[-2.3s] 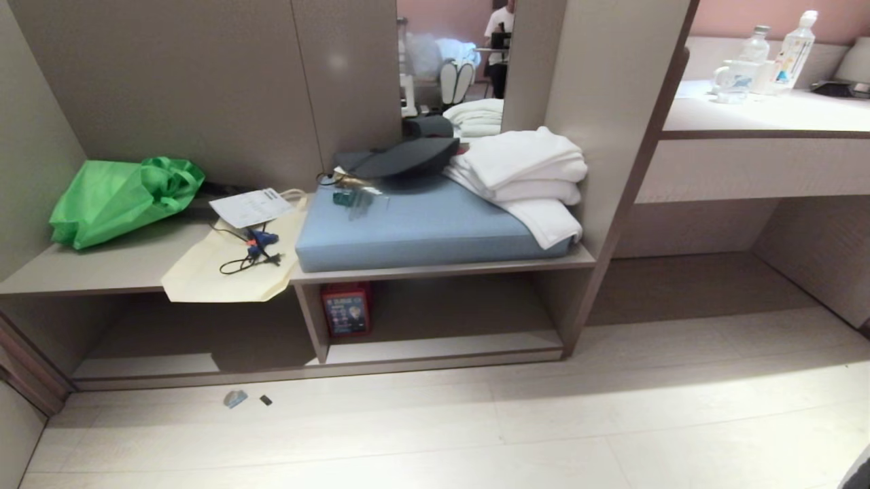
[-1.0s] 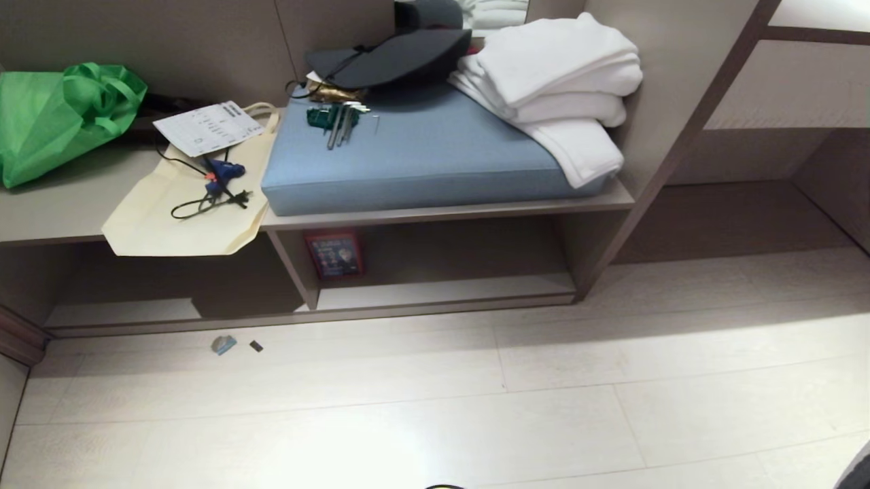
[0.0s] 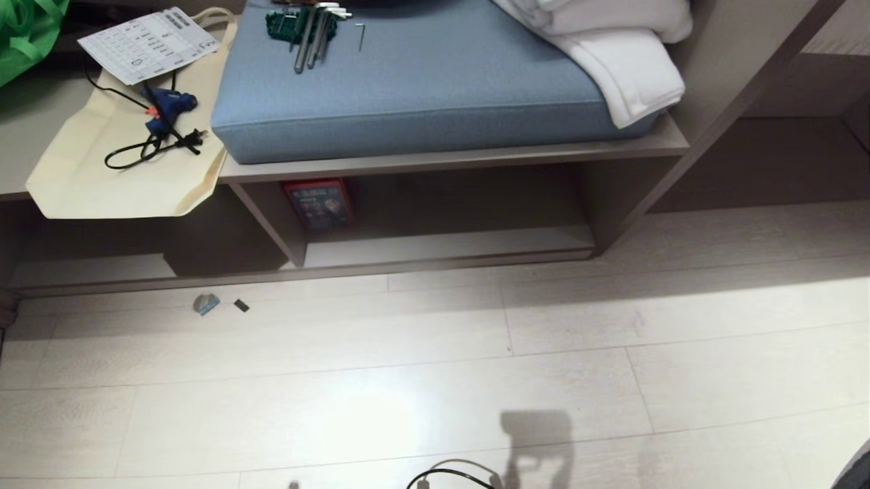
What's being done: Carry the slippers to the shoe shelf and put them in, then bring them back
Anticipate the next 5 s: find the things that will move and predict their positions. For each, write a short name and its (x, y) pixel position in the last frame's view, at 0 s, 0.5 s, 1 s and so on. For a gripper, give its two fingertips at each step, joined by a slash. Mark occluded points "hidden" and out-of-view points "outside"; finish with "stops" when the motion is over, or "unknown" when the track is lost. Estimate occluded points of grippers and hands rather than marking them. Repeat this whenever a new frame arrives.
dark slipper: (862, 475) (860, 475) (859, 474) (859, 474) (859, 473) (859, 473) (858, 472) (857, 447) (794, 289) (698, 91) (667, 37)
dark slipper: hidden hidden hidden hidden hidden hidden hidden hidden hidden (769, 101) (730, 45)
robot's right gripper: outside outside outside outside outside outside outside outside (848, 263)/(851, 263) (755, 49)/(758, 50) outside

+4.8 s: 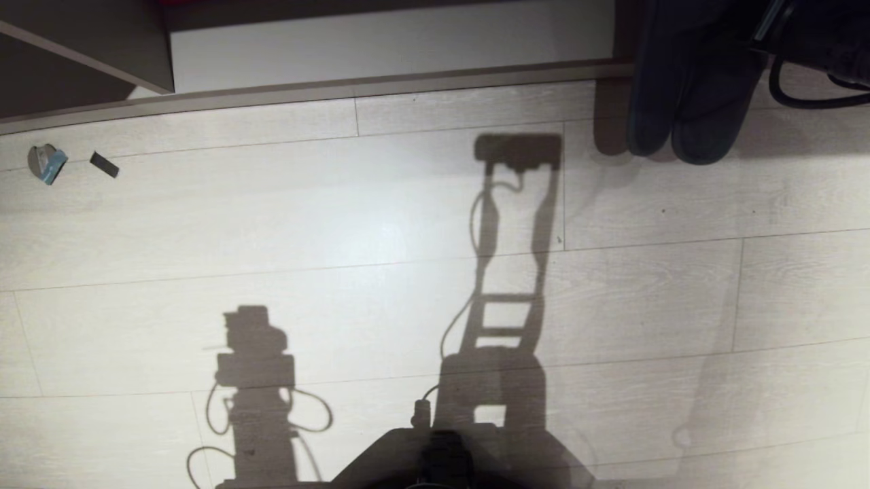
dark slipper: (666, 48) (668, 21) (673, 16) (674, 18) (671, 25) (660, 33) (656, 42) (644, 43) stops
dark slipper: (727, 57) (733, 27) (738, 20) (739, 23) (737, 29) (723, 35) (716, 45) stops
robot's right gripper: (723, 4)/(726, 5) outside outside outside outside outside outside (688, 4)/(725, 3) (684, 28)/(733, 27) (698, 104)/(752, 102) (771, 197)/(818, 189)

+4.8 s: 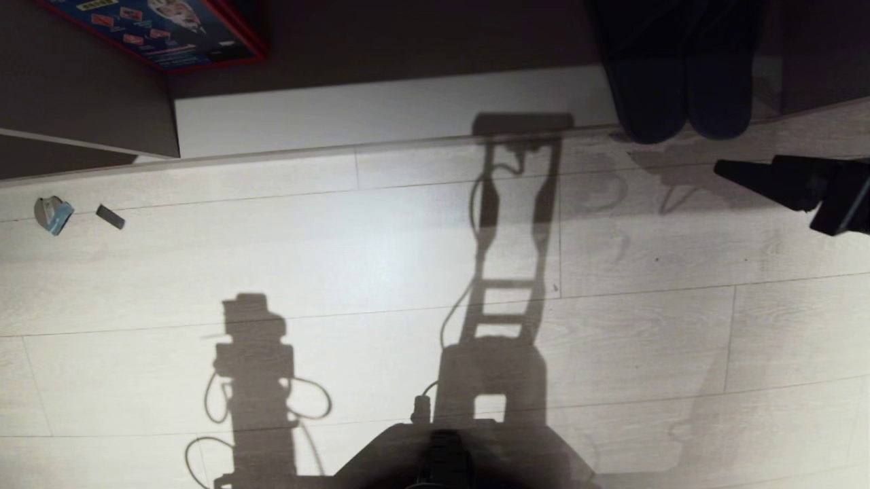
robot's right gripper: (733, 161)/(787, 157) (867, 231)/outside outside outside outside outside outside outside outside outside outside

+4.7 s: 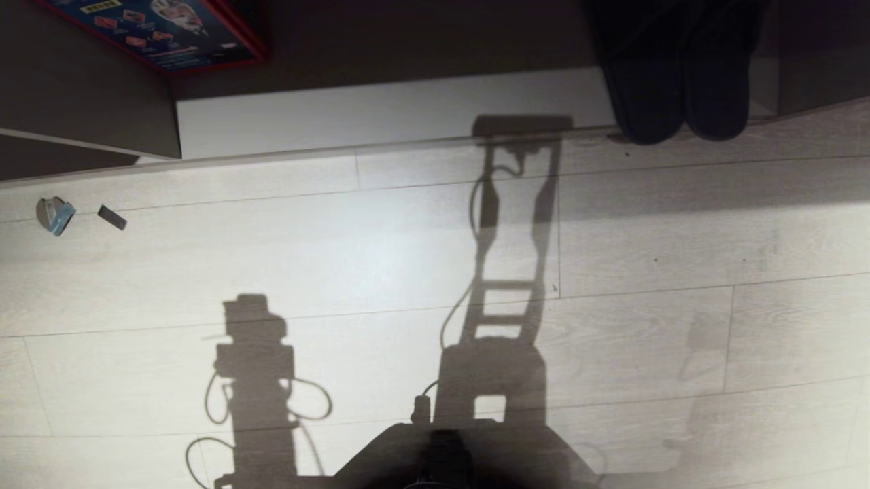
dark slipper: (643, 45) (643, 45) (643, 45) (643, 45) (643, 45) (643, 45) (643, 45) (638, 49) (639, 79) (688, 186) (750, 290)
dark slipper: (720, 46) (720, 46) (720, 46) (720, 46) (720, 46) (720, 46) (720, 46) (711, 46) (719, 71) (775, 170) hidden
robot's right gripper: outside outside (793, 163)/(798, 162) (726, 112)/(776, 110) (694, 59)/(759, 57) (663, 25)/(732, 19) (654, 15)/(702, 9) (674, 4)/(677, 4) (672, 60)/(674, 60) (724, 155)/(726, 154) outside

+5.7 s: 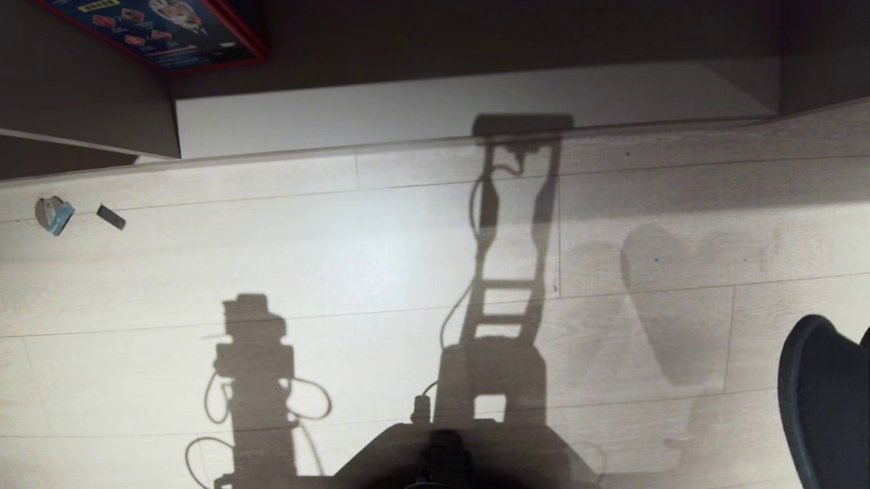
dark slipper: (832, 428) (806, 452) (802, 457) (797, 461) (795, 462) stops
dark slipper: hidden (863, 419) (862, 432) (863, 442) stops

